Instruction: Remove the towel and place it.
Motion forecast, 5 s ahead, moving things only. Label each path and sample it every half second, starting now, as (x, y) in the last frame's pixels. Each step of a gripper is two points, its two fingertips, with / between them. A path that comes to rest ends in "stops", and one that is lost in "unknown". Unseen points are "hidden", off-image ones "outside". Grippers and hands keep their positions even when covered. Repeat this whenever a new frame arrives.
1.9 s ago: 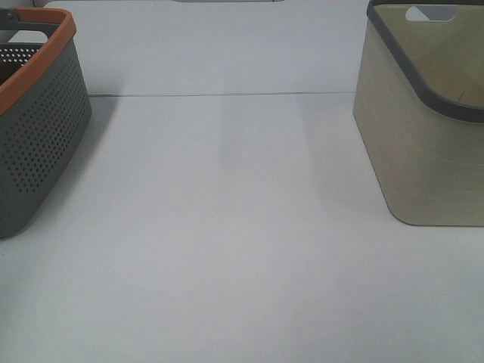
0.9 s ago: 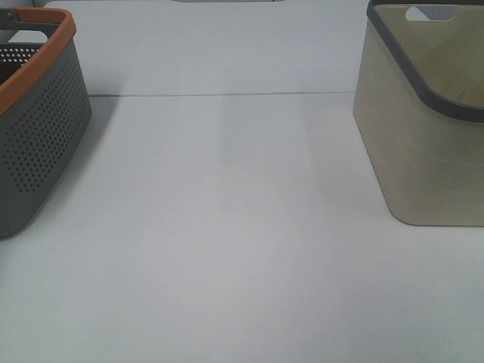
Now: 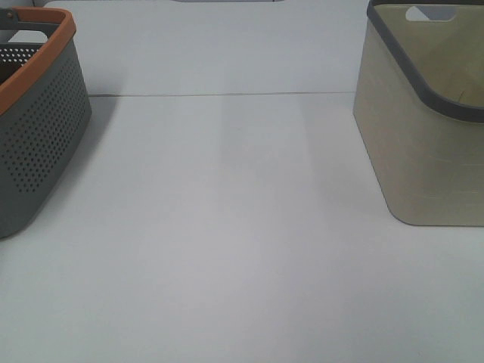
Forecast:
dark navy towel: hidden hidden hidden (8, 56) (18, 33) (92, 43) (159, 87) (141, 98) (141, 105) (160, 101) (188, 83)
right gripper: outside outside outside outside outside outside outside outside (400, 139)/(449, 101) (346, 118)/(389, 85) (236, 143)/(259, 111)

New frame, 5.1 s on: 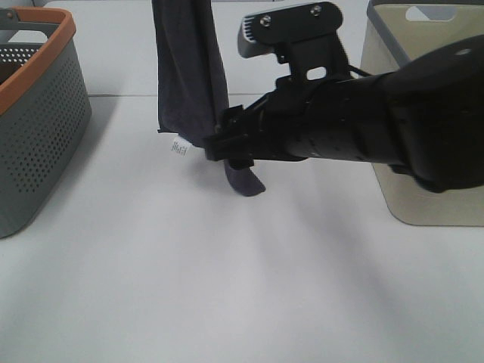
dark navy towel: (195, 78) (213, 77) (228, 75) (223, 74) (232, 71) (243, 68) (232, 66) (214, 67) (206, 65) (210, 60) (211, 69)
right gripper: (206, 149)/(224, 118) (165, 128)/(186, 105) (135, 111)/(159, 96) (154, 110)/(180, 98) (157, 104)/(183, 94) (186, 112)/(209, 105) (191, 111)/(202, 106) (163, 111)/(163, 104) (171, 108)/(166, 98) (222, 99)/(218, 89) (291, 80)/(286, 71)

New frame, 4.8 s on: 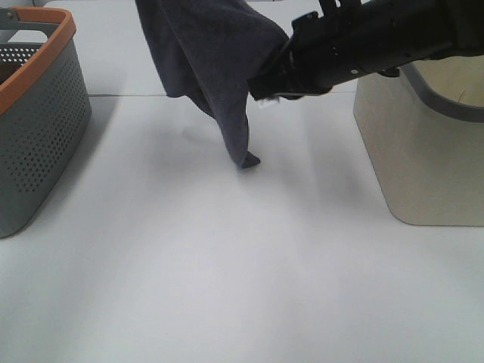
dark navy towel: (212, 57) (210, 84) (216, 67) (230, 92) (224, 59) (240, 82) (239, 145) (233, 167) (230, 180) (229, 180) (232, 189)
left gripper: outside outside outside outside outside (167, 30)/(164, 22) (157, 123)/(155, 114) (150, 184)/(151, 176) (145, 214)/(146, 206) (138, 218)/(138, 209) (160, 217)/(129, 200)
right gripper: (253, 93)/(249, 83) (342, 62)/(336, 54) (354, 36)/(346, 29) (334, 45)/(329, 37) outside (321, 64)/(315, 57) (320, 158)/(313, 150) (317, 226)/(309, 218) (331, 252)/(322, 246) (339, 257)/(329, 251) (350, 263)/(331, 244)

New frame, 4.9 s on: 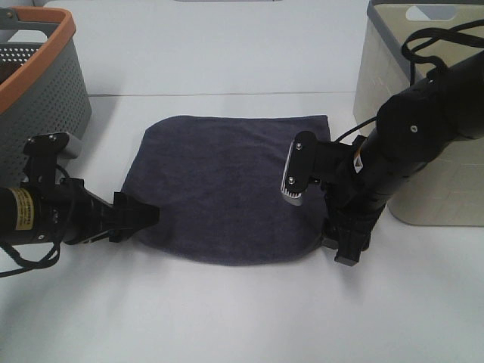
left gripper: (160, 216)/(129, 200) (162, 218)/(129, 200) (159, 167)/(124, 147) (156, 112)/(119, 89) outside outside outside outside outside outside outside
right gripper: (346, 262)/(328, 243) (371, 269)/(352, 255) (367, 225)/(344, 208) (360, 178)/(333, 156) outside outside outside outside outside outside outside

